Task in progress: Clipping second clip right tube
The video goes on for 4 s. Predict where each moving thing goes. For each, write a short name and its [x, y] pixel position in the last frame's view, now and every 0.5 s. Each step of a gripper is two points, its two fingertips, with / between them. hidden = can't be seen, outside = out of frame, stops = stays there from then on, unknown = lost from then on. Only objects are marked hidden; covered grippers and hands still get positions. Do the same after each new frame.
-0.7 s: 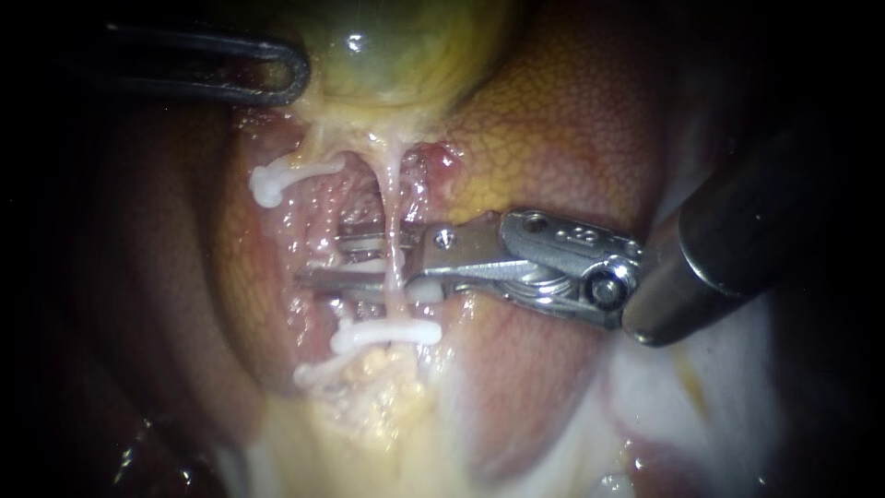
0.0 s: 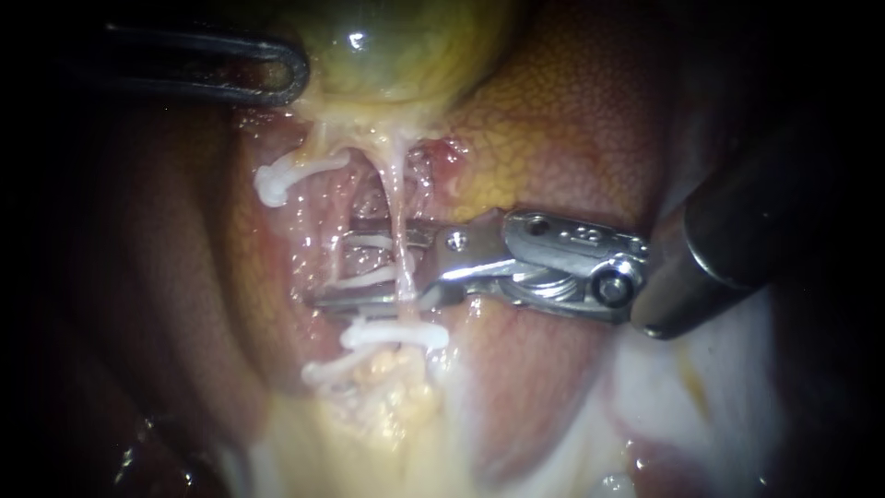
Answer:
white surgical clip: [386, 260] [426, 257] [466, 254] [498, 251] [492, 250] [451, 259] [426, 275] [401, 292] [386, 302]
right gripper: [347, 227]/[306, 300] [383, 225]/[354, 302] [419, 223]/[403, 303] [449, 221]/[442, 302] [443, 223]/[433, 293] [407, 233]/[392, 301] [377, 250]/[370, 321] [347, 268]/[348, 340] [329, 278]/[335, 351]

